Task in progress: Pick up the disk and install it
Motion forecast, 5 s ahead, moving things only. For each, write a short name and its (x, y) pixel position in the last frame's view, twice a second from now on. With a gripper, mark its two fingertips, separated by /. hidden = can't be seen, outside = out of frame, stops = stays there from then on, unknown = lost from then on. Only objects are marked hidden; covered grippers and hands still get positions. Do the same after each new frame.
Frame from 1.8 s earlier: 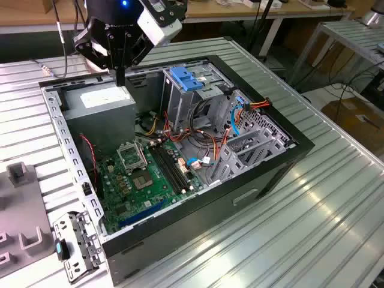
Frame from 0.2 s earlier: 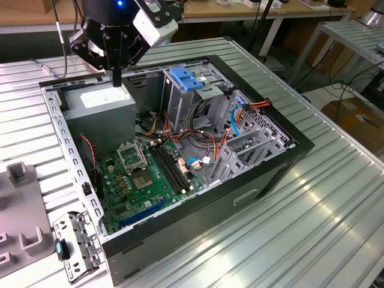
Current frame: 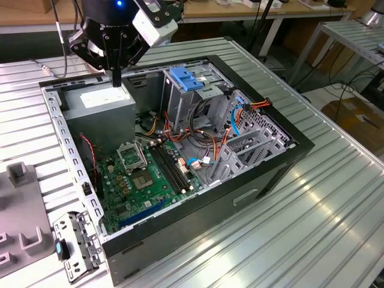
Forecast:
gripper: (118, 87)/(117, 87) (116, 87)/(115, 87) (114, 88)/(114, 88) (112, 88)/(112, 88) (110, 89)/(110, 89) (108, 90)/(108, 90) (106, 90)/(106, 90) (102, 91)/(102, 92) (97, 93)/(97, 93) stops

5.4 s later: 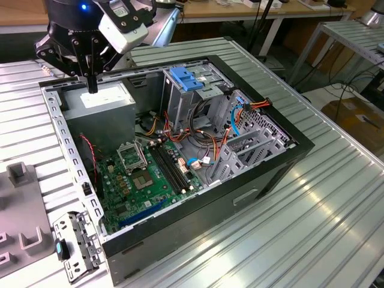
gripper: (95, 93)/(94, 93) (92, 94)/(91, 94) (87, 95)/(87, 95) (82, 96)/(81, 96) (75, 97)/(74, 97) (65, 98)/(65, 98) (65, 98)/(64, 98) (61, 98)/(61, 98) (52, 99)/(52, 99) (42, 98)/(41, 98) (38, 95)/(38, 95)

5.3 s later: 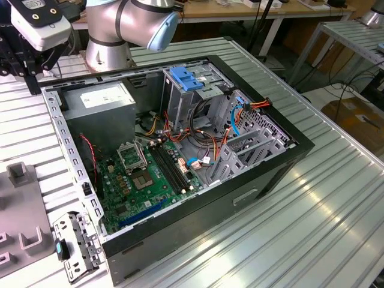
gripper: (38, 95)/(38, 95) (35, 96)/(35, 96) (21, 99)/(21, 99) (5, 102)/(5, 102) (2, 103)/(2, 103) outside outside outside outside outside outside

